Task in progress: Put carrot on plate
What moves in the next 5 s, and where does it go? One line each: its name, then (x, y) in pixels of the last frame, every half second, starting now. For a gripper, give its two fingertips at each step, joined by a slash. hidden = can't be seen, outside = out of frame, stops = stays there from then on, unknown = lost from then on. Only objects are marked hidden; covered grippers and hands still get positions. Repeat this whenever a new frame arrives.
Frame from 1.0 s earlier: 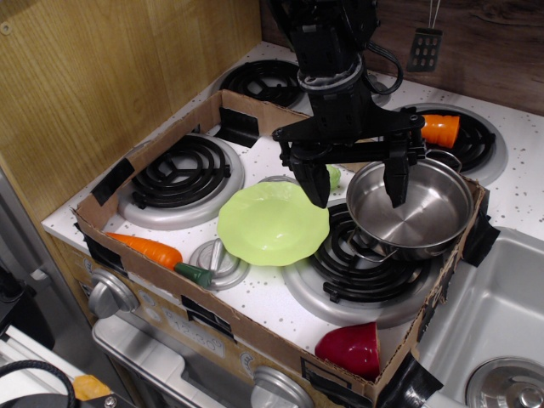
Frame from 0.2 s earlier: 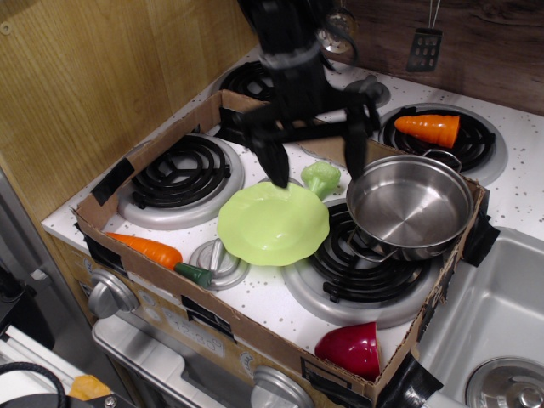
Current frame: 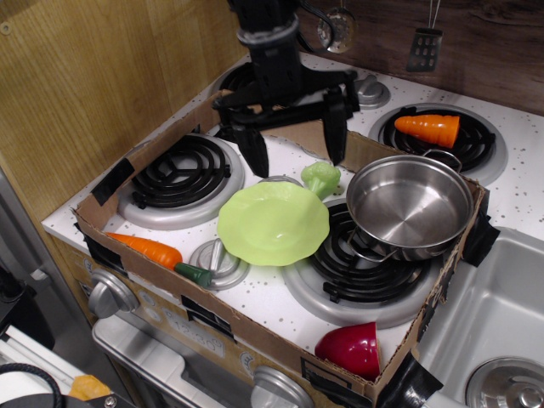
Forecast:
orange toy carrot with green stem: (159, 257) (159, 257) (159, 257) (159, 257) (159, 257) (161, 257) (168, 257) (168, 252) (156, 218) (256, 182) (302, 211)
black robot gripper: (263, 177)/(337, 165) (212, 176)/(278, 148) (174, 190)/(237, 165) (144, 210)/(207, 186) (114, 229)/(177, 207) (119, 224)/(180, 202) (134, 256)/(190, 233) (139, 262)/(181, 231) (128, 222)/(162, 202) (224, 184)/(256, 163) (270, 215)/(301, 193)

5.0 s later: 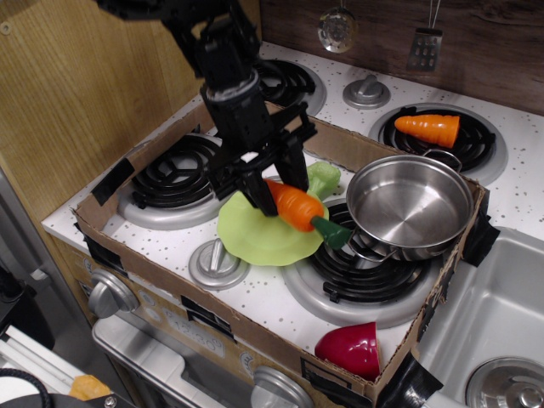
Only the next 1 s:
orange toy carrot with green stem: (302, 211) (287, 224) (248, 231)
black robot gripper: (270, 215)/(301, 193) (258, 226)/(297, 199) (258, 190)/(313, 160)

